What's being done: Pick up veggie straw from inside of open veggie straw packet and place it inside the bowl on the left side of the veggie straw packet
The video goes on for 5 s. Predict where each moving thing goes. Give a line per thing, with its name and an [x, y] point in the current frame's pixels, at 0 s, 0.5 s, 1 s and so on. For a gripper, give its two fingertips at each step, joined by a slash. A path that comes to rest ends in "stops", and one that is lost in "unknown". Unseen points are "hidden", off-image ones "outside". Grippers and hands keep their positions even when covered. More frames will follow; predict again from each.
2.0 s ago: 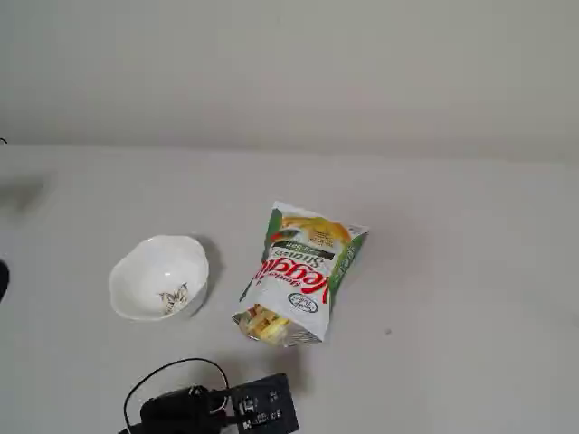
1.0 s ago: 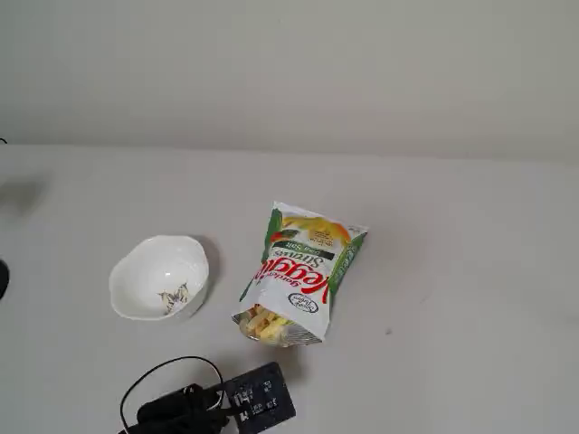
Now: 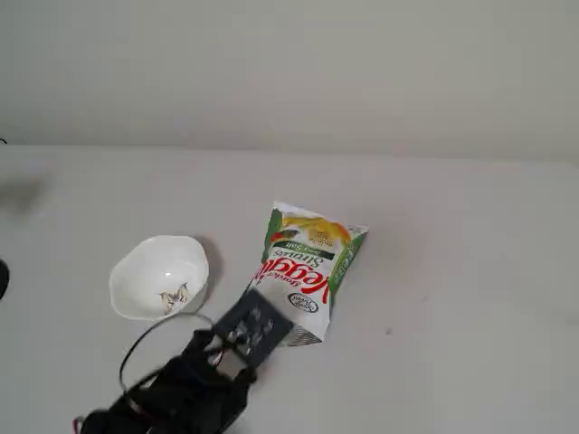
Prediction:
yellow veggie straw: hidden hidden [275, 326] [275, 326] [277, 325] hidden hidden hidden hidden [207, 335] [154, 270]
black robot gripper: [252, 379]/[242, 370] [271, 360]/[254, 346] [276, 349]/[257, 333] [280, 340]/[260, 322] [282, 337]/[261, 318] [279, 334]/[264, 320] [276, 331]/[267, 322] [256, 336]/[248, 329] [233, 344]/[224, 337] [209, 352]/[200, 345] [154, 288]/[145, 281]

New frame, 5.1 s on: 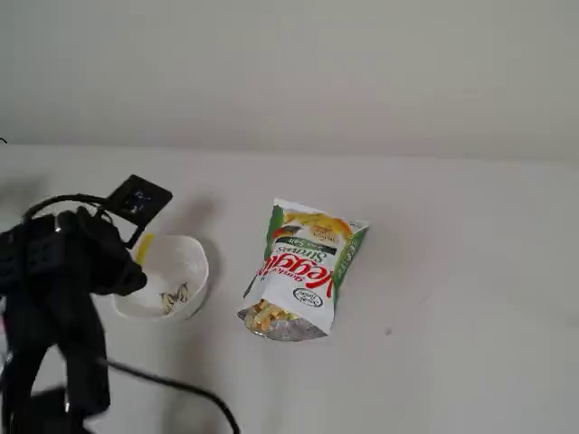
yellow veggie straw: [141, 254] [175, 297] stops
black robot gripper: [141, 271]/[132, 265] [160, 299]/[145, 286] [158, 311]/[144, 298] outside outside outside outside outside outside outside outside

